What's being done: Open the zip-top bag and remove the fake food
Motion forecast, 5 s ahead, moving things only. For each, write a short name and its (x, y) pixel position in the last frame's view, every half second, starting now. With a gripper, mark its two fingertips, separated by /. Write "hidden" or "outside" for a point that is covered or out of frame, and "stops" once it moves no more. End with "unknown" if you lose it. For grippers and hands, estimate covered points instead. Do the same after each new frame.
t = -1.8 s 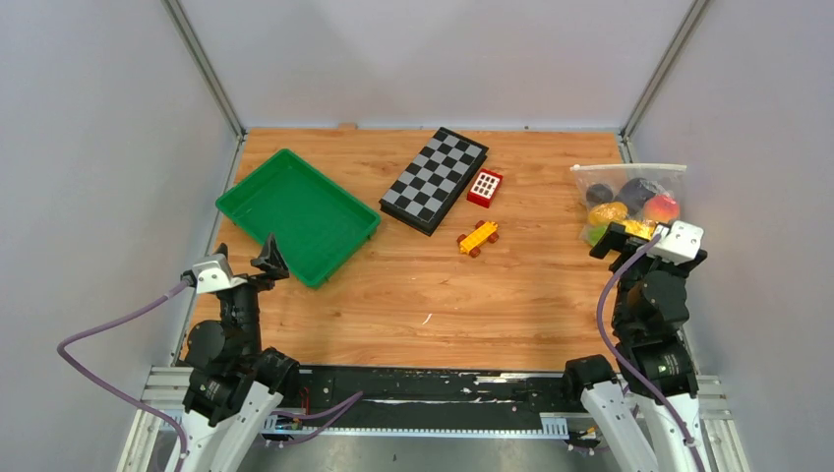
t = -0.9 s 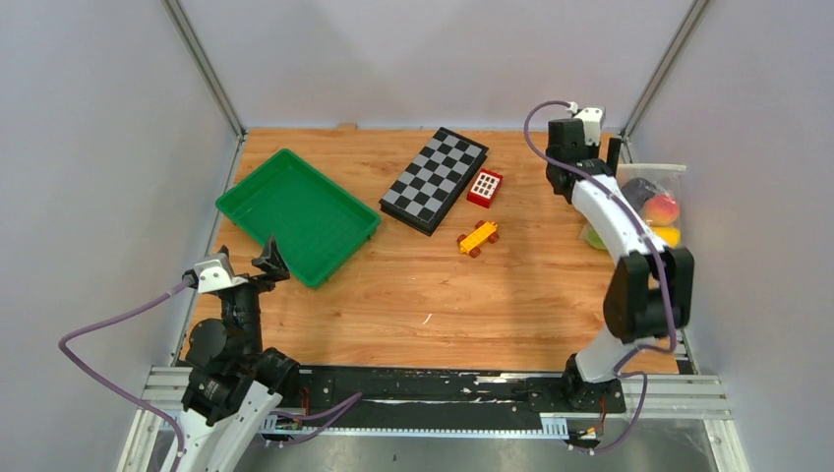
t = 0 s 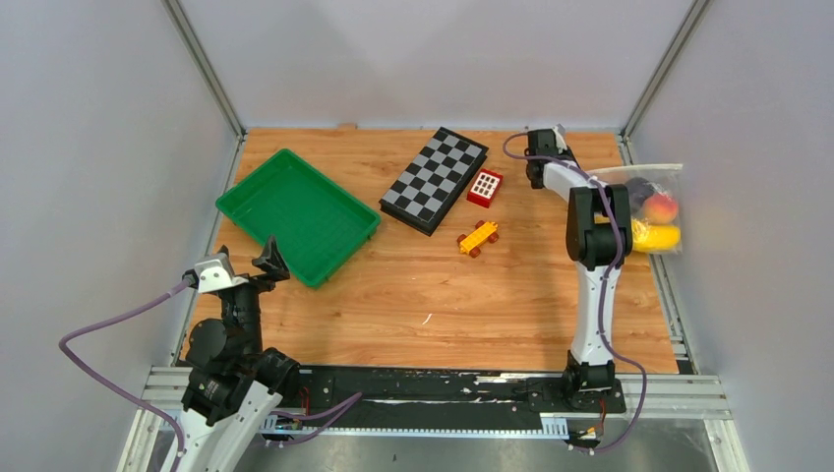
clear zip-top bag of fake food: (631, 209) (592, 206) (530, 238) (468, 270) (445, 262) (437, 241) (416, 276) (417, 270) (423, 261) stops
dark purple fake eggplant: (637, 194) (586, 188) hidden hidden hidden (434, 226) (394, 270) (396, 267) (405, 261) stops
red-orange fake peach: (661, 209) (612, 202) hidden hidden hidden hidden (415, 249) (412, 243) (413, 234) stops
robot's left gripper: (229, 243)/(271, 234) (230, 244)/(273, 235) (240, 235)/(282, 230) (262, 239)/(303, 235) (304, 244)/(339, 242) (311, 249)/(343, 245) (335, 285)/(362, 279) (354, 297)/(378, 289) (377, 298)/(396, 289) (406, 309)/(420, 304) (426, 304)/(430, 303)
robot's right gripper: (589, 183)/(592, 182) (563, 180)/(564, 179) (525, 182)/(526, 181) (449, 227)/(450, 226) (463, 196)/(464, 195) (418, 235)/(418, 232) (429, 319)/(431, 298) (455, 287)/(470, 267) (455, 272)/(483, 253) (454, 299)/(488, 285) (446, 302)/(477, 293)

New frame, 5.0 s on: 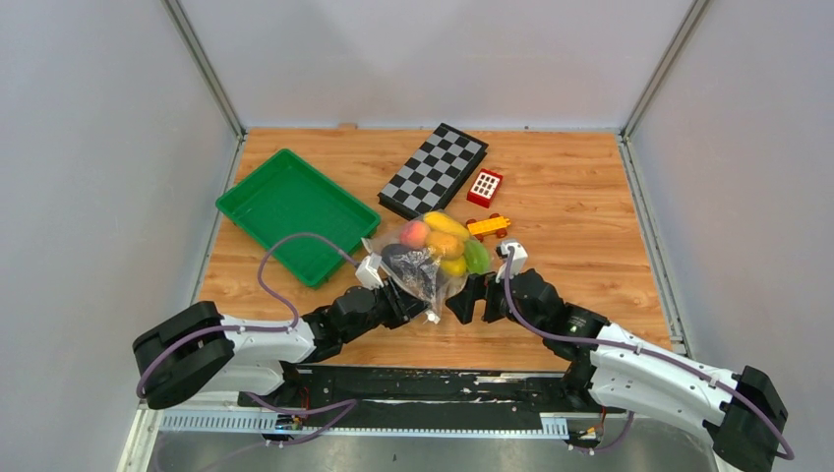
clear zip-top bag of fake food: (427, 261) (428, 257) (429, 254) (429, 254) (429, 254) (427, 256) (425, 257) (423, 258) (420, 257) (416, 256) (408, 263)
robot's left gripper: (426, 305)/(430, 303) (430, 296)/(430, 296) (429, 287)/(429, 287) (430, 285)/(430, 285) (426, 296)/(431, 290) (434, 299)/(438, 295) (436, 296)/(437, 295) (418, 284)/(419, 282) (382, 256)/(384, 255) (377, 247)/(379, 245) (375, 262)/(377, 261)
robot's right gripper: (446, 302)/(477, 293) (442, 304)/(466, 298) (433, 307)/(443, 301) (433, 306)/(435, 304) (433, 304)/(434, 304) (433, 305)/(433, 304) (434, 304)/(434, 304) (440, 302)/(441, 302) (453, 299)/(453, 299) (453, 306)/(466, 297) (436, 298)/(462, 284)

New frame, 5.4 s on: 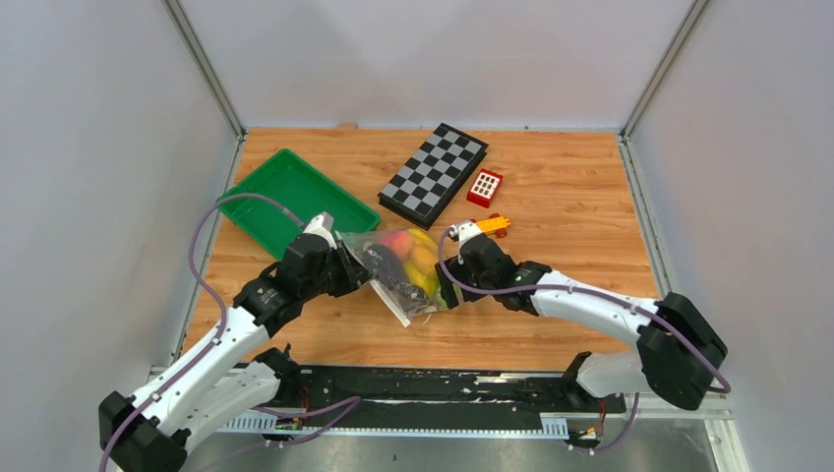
clear zip-top bag of fake food: (400, 271) (397, 273) (399, 273) (401, 271) (405, 269) (413, 267) (426, 257) (438, 248) (437, 258) (436, 263) (435, 268)
robot's left gripper: (369, 276)/(372, 275) (361, 287)/(374, 279) (367, 289)/(367, 289) (368, 286)/(368, 286) (373, 274)/(373, 274) (371, 257)/(371, 257) (371, 222)/(371, 222) (402, 183)/(402, 183) (397, 208)/(397, 208) (396, 217)/(396, 217) (395, 223)/(395, 223)
robot's right gripper: (442, 294)/(471, 280) (421, 311)/(445, 281) (405, 335)/(421, 296) (388, 332)/(400, 299) (398, 317)/(403, 300) (413, 302)/(413, 301) (435, 293)/(436, 292) (468, 263)/(470, 260) (436, 273)/(465, 245) (419, 273)/(445, 248) (429, 268)/(454, 247)

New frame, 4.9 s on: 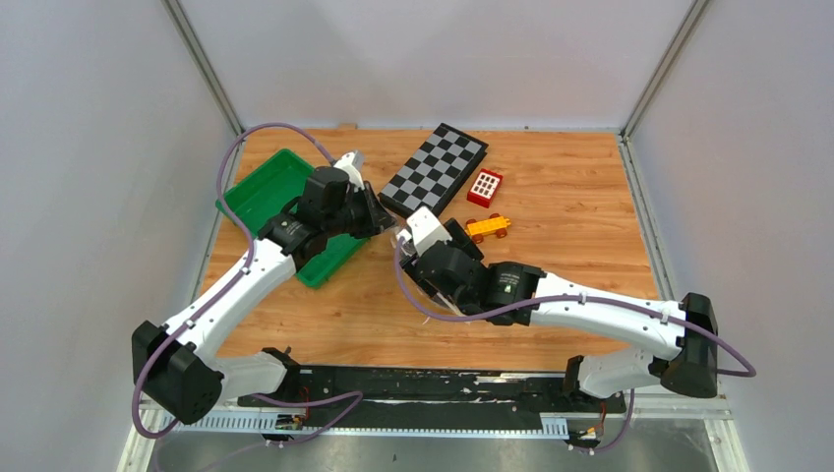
dark purple fake eggplant: hidden (418, 263) (421, 263) (421, 263) hidden (414, 275) (409, 276) (404, 275) (399, 268) stops
robot's left gripper: (396, 222)/(396, 222) (395, 224)/(395, 224) (394, 223)/(394, 223) (393, 224)/(395, 224) (365, 247)/(384, 245) (400, 270)/(414, 270) (372, 289)/(389, 288) (381, 278)/(403, 270) (382, 272)/(405, 260) (389, 263)/(406, 255) (388, 266)/(407, 262)
robot's right gripper: (426, 265)/(453, 243) (428, 275)/(453, 253) (427, 277)/(450, 256) (444, 272)/(454, 263) (436, 263)/(437, 262) (426, 261)/(427, 260) (422, 266)/(423, 265) (413, 273)/(414, 272) (409, 277)/(410, 276) (411, 276)/(412, 275) (424, 270)/(425, 270)

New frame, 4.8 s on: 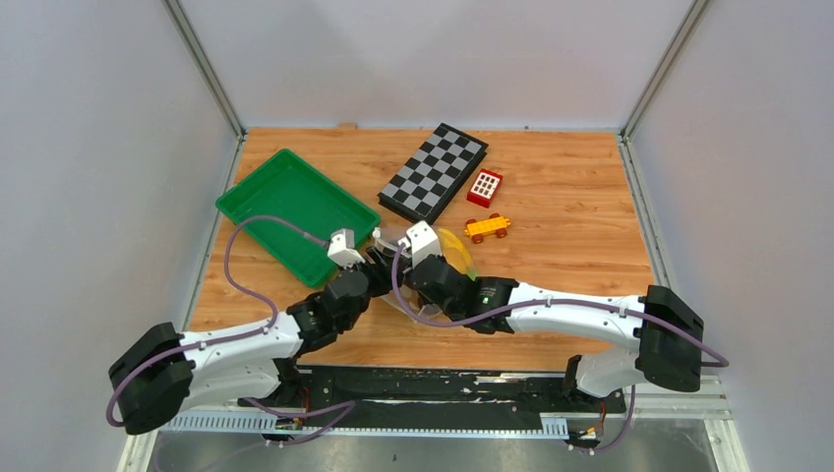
clear zip-top bag of fake food: (426, 270) (429, 268) (430, 268) (432, 268) (434, 268) (437, 270) (439, 271) (441, 273) stops
dark purple fake eggplant: (396, 265) (401, 272) (371, 231) (334, 213) stops
red-orange fake peach: hidden (420, 249) (418, 265) (417, 272) (419, 272) (422, 272) (425, 272) (430, 273) (434, 274) (437, 275) hidden
robot's left gripper: (388, 264)/(406, 258) (391, 274)/(410, 276) (364, 236)/(387, 235) (291, 203)/(311, 190) (321, 216)/(335, 201) (311, 226)/(334, 205) (337, 234)/(365, 225) (389, 265)/(415, 267) (417, 272)/(442, 277) (394, 267)/(422, 271) (424, 269)/(449, 276)
robot's right gripper: (418, 274)/(419, 273) (437, 263)/(438, 262) (443, 268)/(444, 268) (446, 270)/(447, 270) (447, 269)/(449, 269) (445, 269)/(446, 268) (447, 268)/(448, 268) (450, 271)/(451, 270) stops

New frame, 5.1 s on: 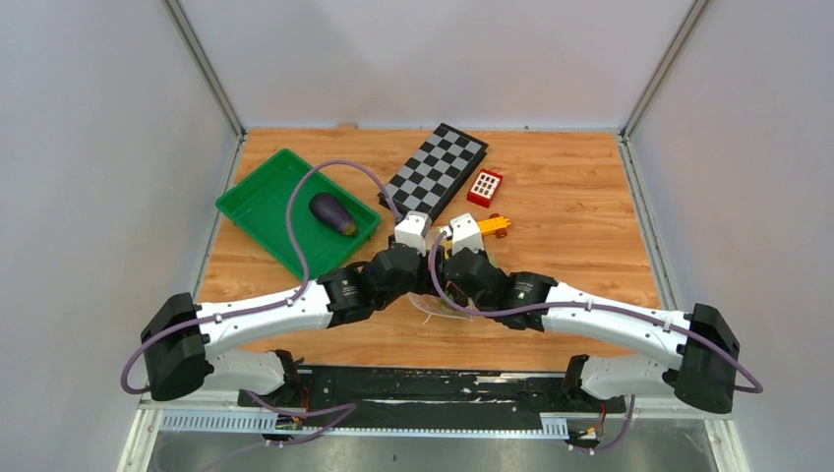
red-orange fake peach: hidden (427, 263) (426, 262) (423, 262) (419, 261) hidden hidden hidden hidden (366, 229) (326, 255)
robot's left gripper: (424, 263)/(450, 270) (412, 268)/(441, 271) (412, 266)/(445, 270) (412, 264)/(444, 266) (415, 263)/(442, 266) (398, 262)/(426, 266) (409, 267)/(437, 270) (413, 269)/(440, 272) (414, 266)/(440, 269) (365, 243)/(391, 240) (303, 253)/(328, 241)
robot's right gripper: (459, 268)/(460, 267) (451, 270)/(452, 269) (443, 273)/(444, 272) (446, 277)/(447, 277) (438, 280)/(439, 279) (426, 274)/(427, 273) (442, 271)/(443, 271) (453, 270)/(454, 270) (459, 273)/(460, 272) (465, 271)/(466, 270) (467, 271)/(469, 271)

